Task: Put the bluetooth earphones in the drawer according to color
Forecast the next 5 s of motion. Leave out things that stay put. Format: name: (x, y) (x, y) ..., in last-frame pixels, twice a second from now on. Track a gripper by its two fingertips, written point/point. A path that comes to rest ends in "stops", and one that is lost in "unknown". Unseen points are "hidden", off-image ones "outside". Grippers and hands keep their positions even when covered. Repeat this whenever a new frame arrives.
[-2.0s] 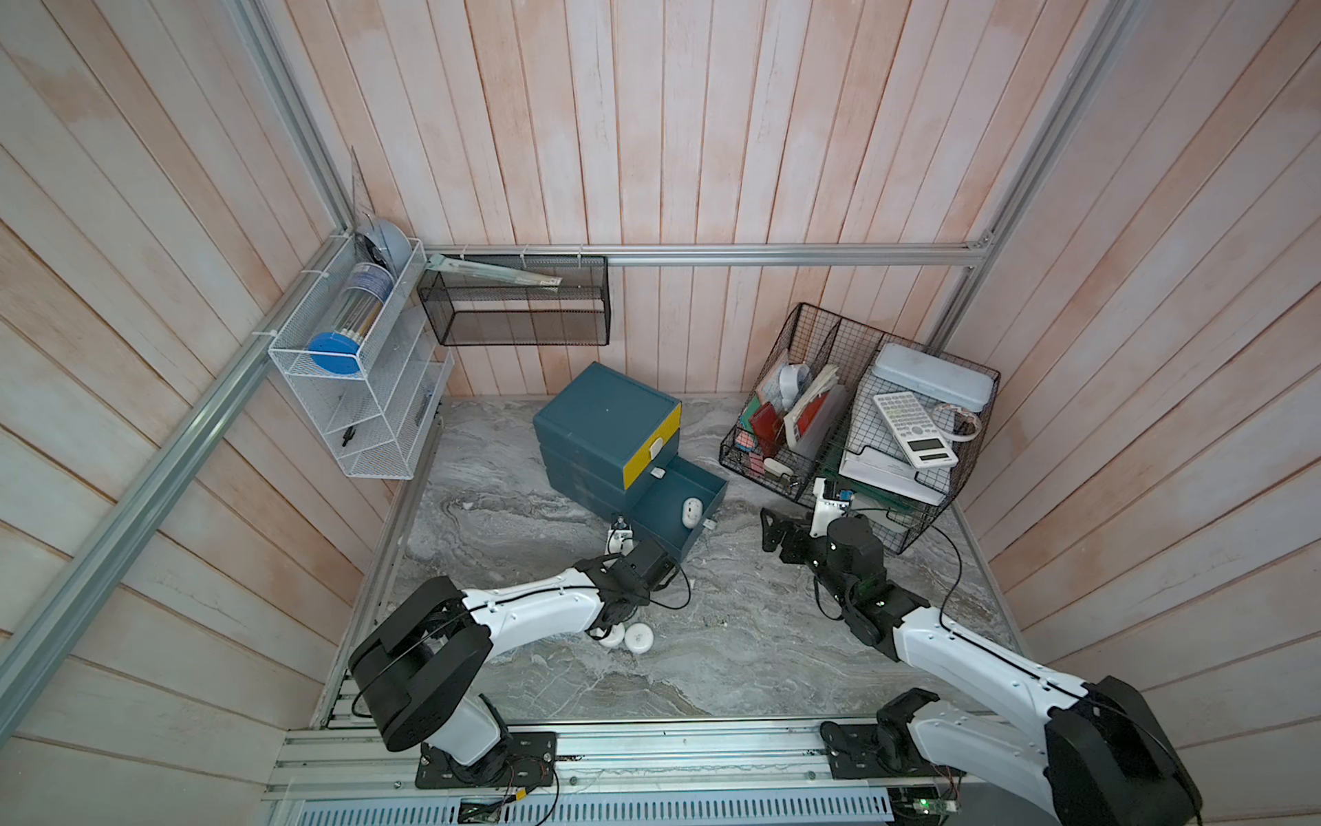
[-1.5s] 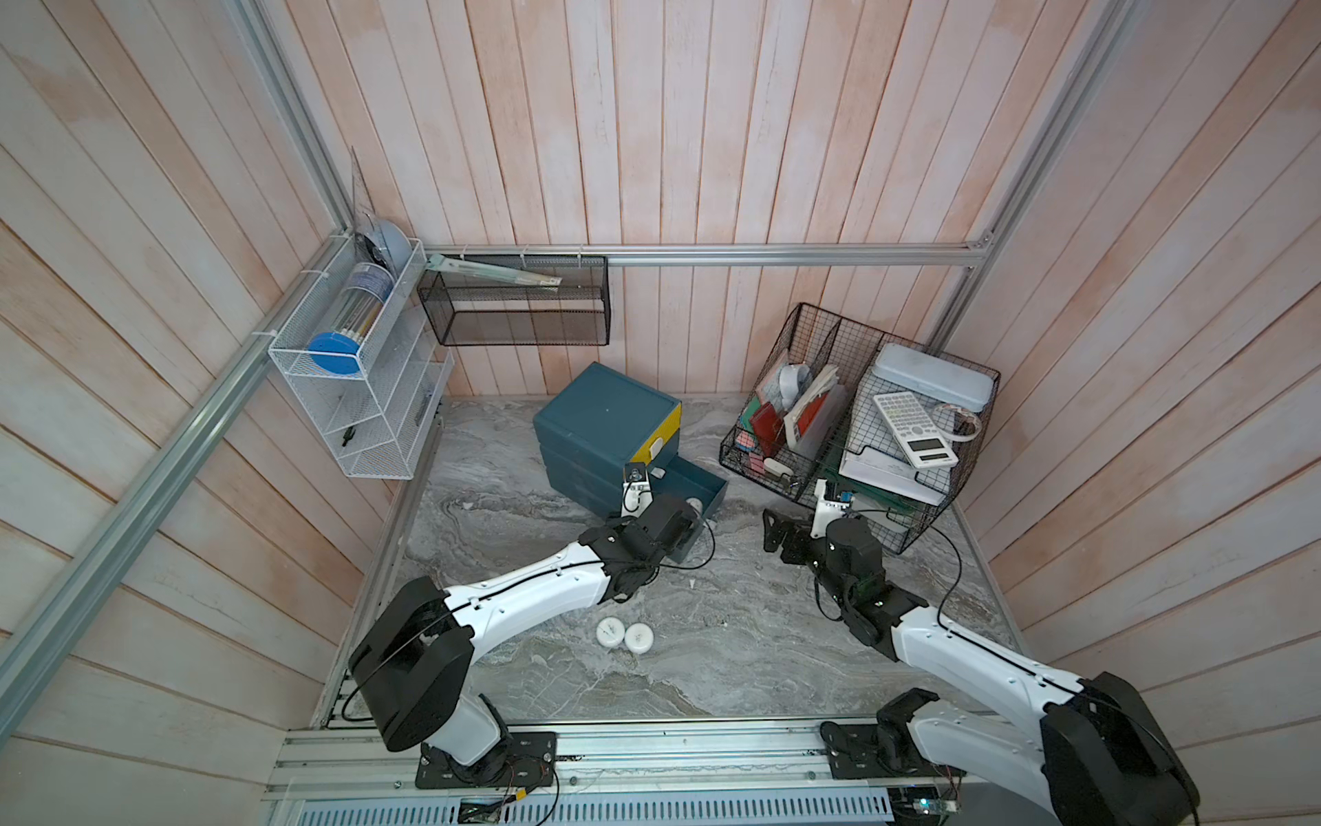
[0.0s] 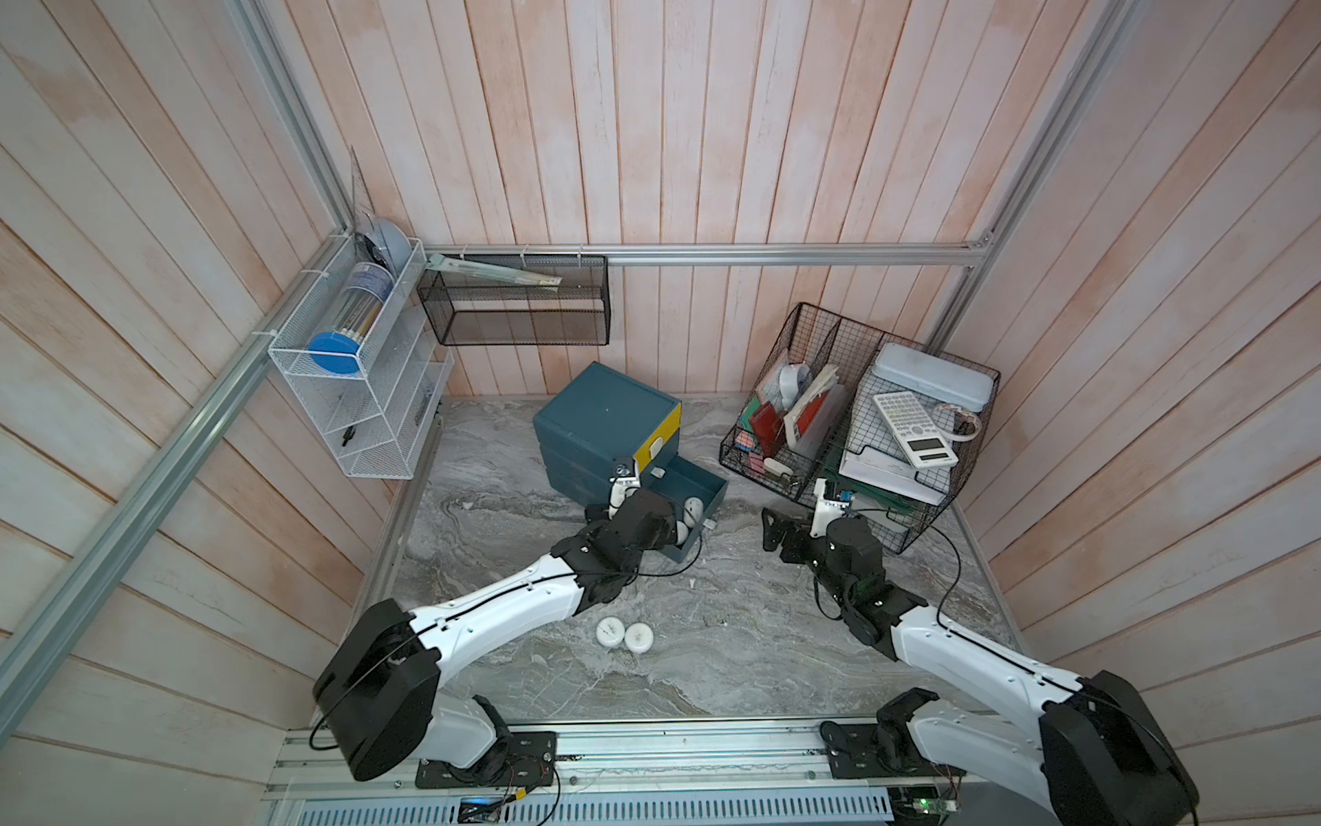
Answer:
white round earphone case: (638, 638) (638, 638) (638, 638) (638, 638) (638, 638) (638, 636) (653, 613) (672, 584) hidden hidden hidden
robot's left gripper: (612, 506)/(666, 504) (523, 535)/(569, 513) (517, 531)/(560, 505) stops
robot's right gripper: (764, 511)/(809, 516) (740, 530)/(777, 520) (664, 599)/(690, 562) (644, 641)/(665, 595) (629, 654)/(645, 611) (628, 651)/(643, 609) (637, 645)/(647, 615) (661, 602)/(677, 578) (694, 516)/(716, 505) (684, 474)/(705, 468) (670, 476)/(696, 469)

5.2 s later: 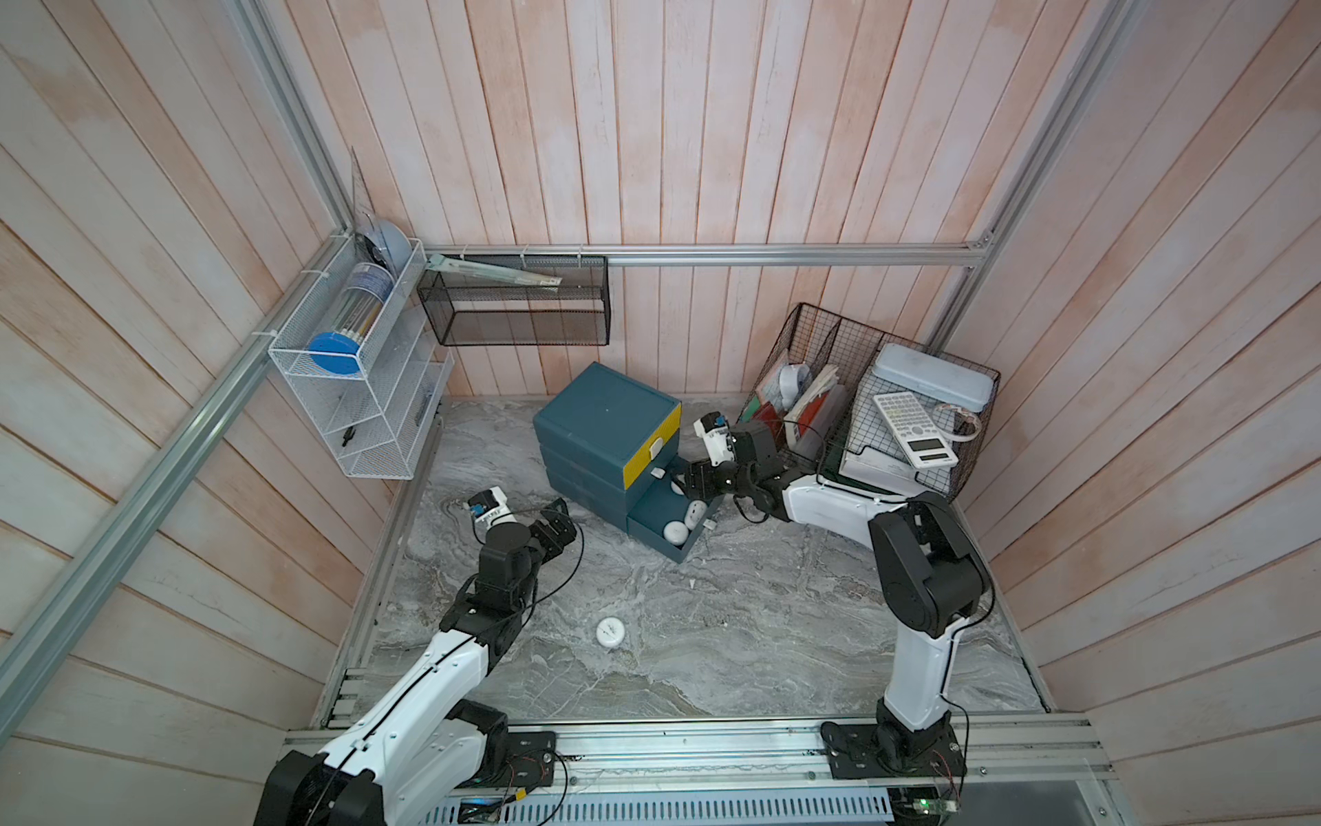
robot's left gripper: (522, 527)/(562, 501) (522, 526)/(562, 501) (543, 541)/(588, 520) (568, 594)/(619, 580) (592, 615)/(635, 607) (589, 630)/(628, 622) (594, 633)/(624, 626) (606, 616)/(635, 611) (628, 554)/(657, 552) (643, 508)/(670, 509) (649, 490)/(673, 493)
robot's right gripper: (669, 476)/(697, 468) (693, 492)/(728, 478) (737, 517)/(778, 513) (751, 512)/(793, 511) (757, 514)/(800, 512) stops

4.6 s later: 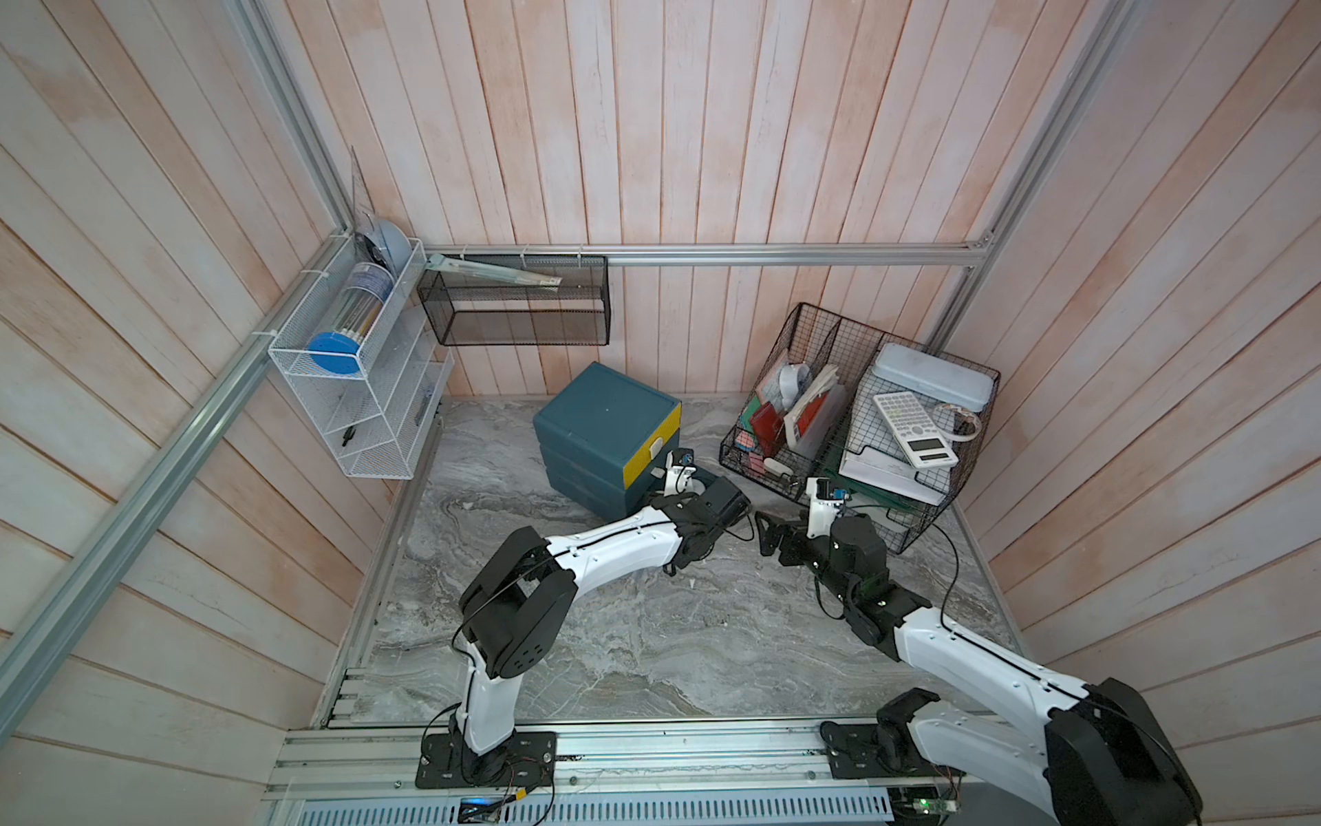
teal drawer: (675, 508) (675, 508) (675, 508) (675, 508) (675, 508) (675, 508) (675, 508) (665, 502) (645, 491) (634, 485) (631, 483)
white round earphone case: hidden hidden hidden (675, 533) (675, 533) (675, 533) (675, 533) (665, 527) (646, 516) (636, 510) (636, 510)
white round earphone case: (691, 489) hidden hidden hidden (691, 489) (691, 489) (691, 489) (684, 485) (667, 476) stops
white round earphone case: hidden hidden hidden (696, 512) (696, 512) (696, 512) (696, 512) (685, 506) (663, 496) (652, 491) (652, 491)
robot's left gripper: (647, 500)/(674, 502) (648, 490)/(672, 493) (645, 485)/(682, 489) (621, 469)/(679, 465) (549, 460)/(600, 439) stops
robot's right gripper: (757, 514)/(801, 513) (760, 512)/(805, 513) (761, 514)/(806, 515) (758, 514)/(802, 514) (749, 523)/(790, 521) (736, 524)/(767, 524) (718, 520)/(729, 521) (697, 510)/(706, 513) (672, 485)/(680, 489) stops

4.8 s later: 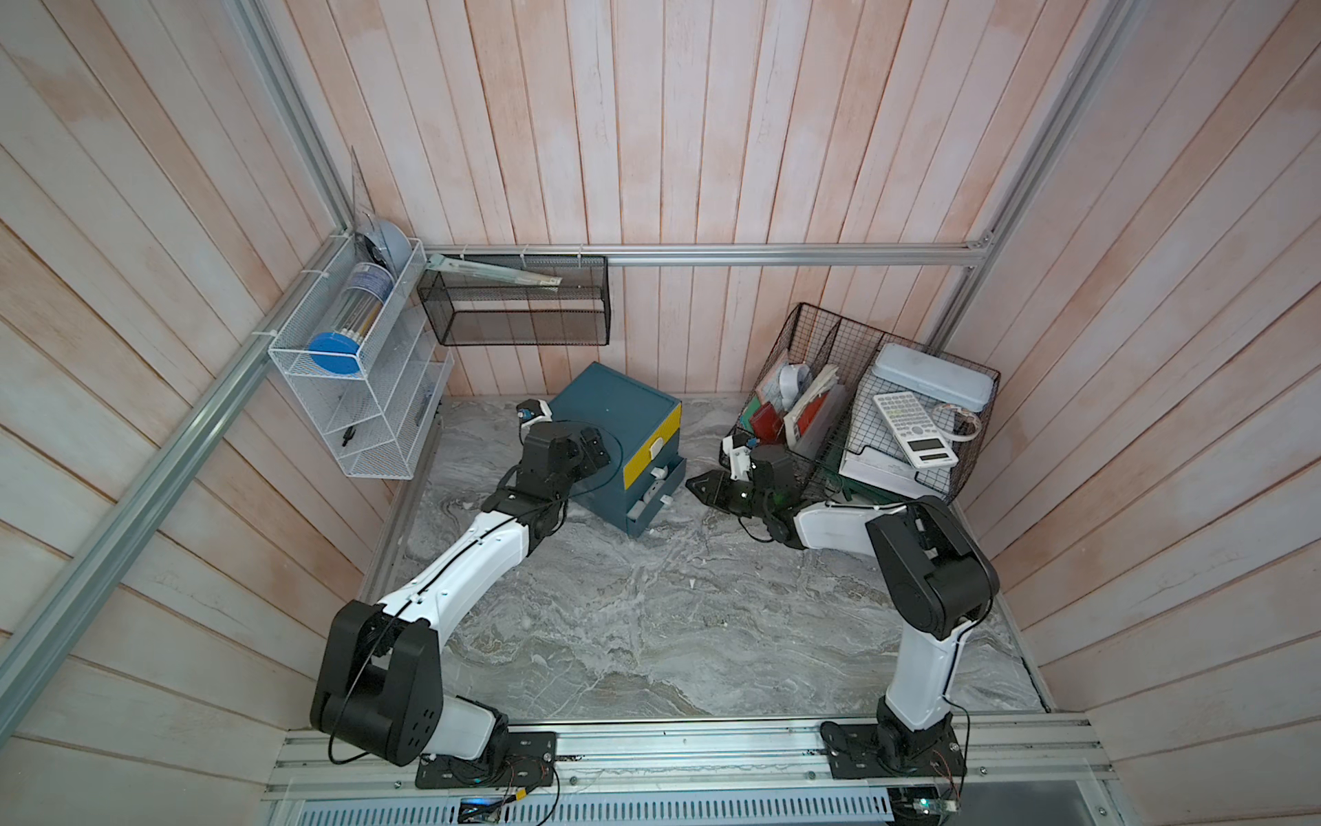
teal drawer cabinet: (607, 440) (608, 441) (608, 444) (607, 449) (605, 453) (605, 454) (599, 460) (601, 489) (625, 485) stops
teal drawer: (634, 485) (628, 481) (624, 481) (622, 486) (618, 491) (617, 491) (611, 498) (609, 525) (630, 520) stops
robot's left gripper: (554, 455)/(598, 434) (554, 454)/(598, 434) (555, 454)/(598, 434) (549, 460)/(595, 439) (522, 480)/(569, 457) (517, 478)/(561, 453) (515, 480)/(554, 453) (530, 478)/(566, 454) (567, 475)/(603, 458) stops
robot's right gripper: (685, 484)/(693, 488) (655, 484)/(663, 487) (666, 486)/(674, 490) (668, 486)/(677, 490) (687, 421)/(708, 425) (659, 380)/(683, 380) (622, 428)/(645, 421) (640, 479)/(662, 470) (683, 446)/(706, 447) (660, 469)/(679, 466) (672, 487)/(693, 481)

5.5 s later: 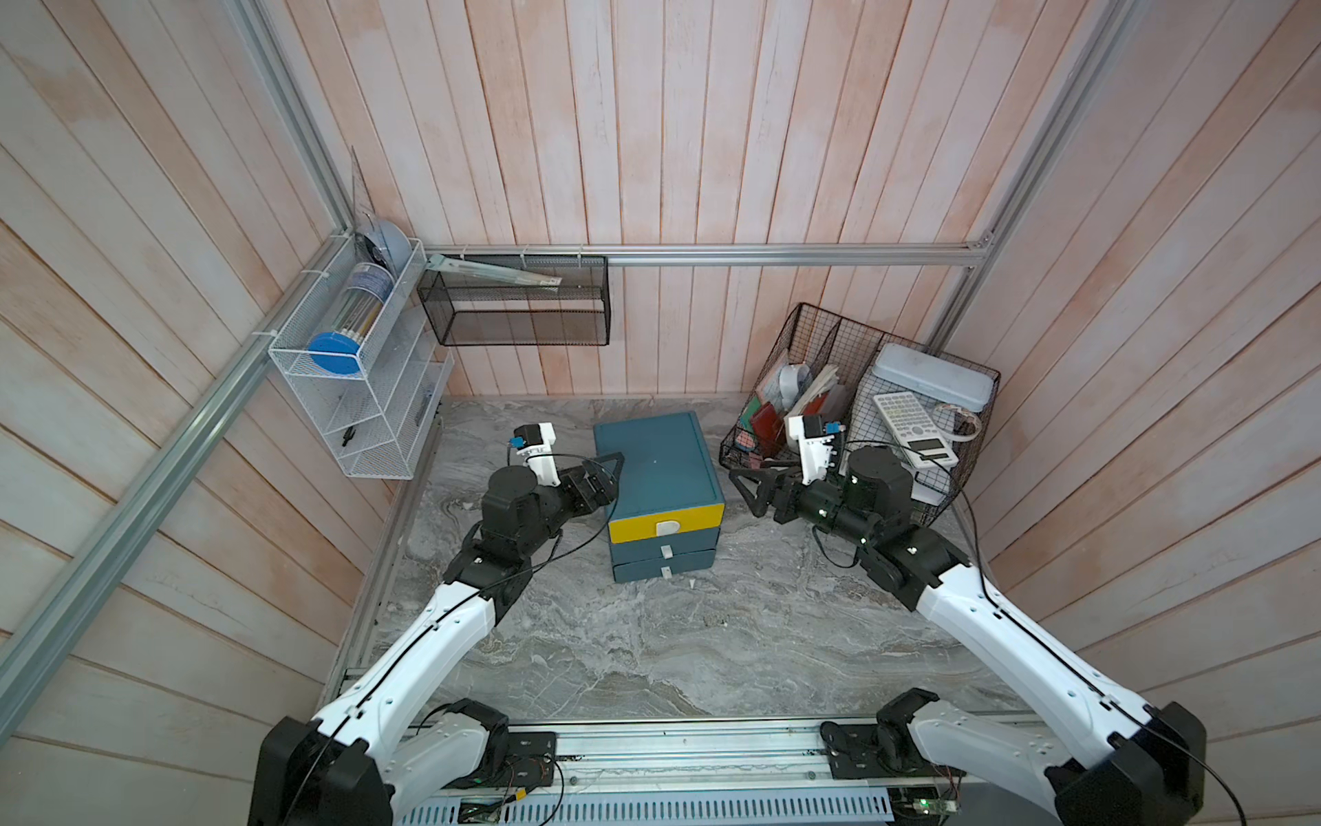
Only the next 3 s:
robot's left gripper: (584, 468)/(622, 457) (511, 502)/(550, 487) (518, 549)/(558, 527) (463, 528)/(507, 502) (451, 534)/(501, 514) (452, 515)/(503, 497) (456, 512)/(507, 495)
robot's right gripper: (730, 473)/(761, 465) (788, 484)/(835, 475) (785, 512)/(836, 504) (842, 504)/(894, 513) (848, 494)/(900, 504) (866, 490)/(921, 504) (845, 495)/(897, 502)

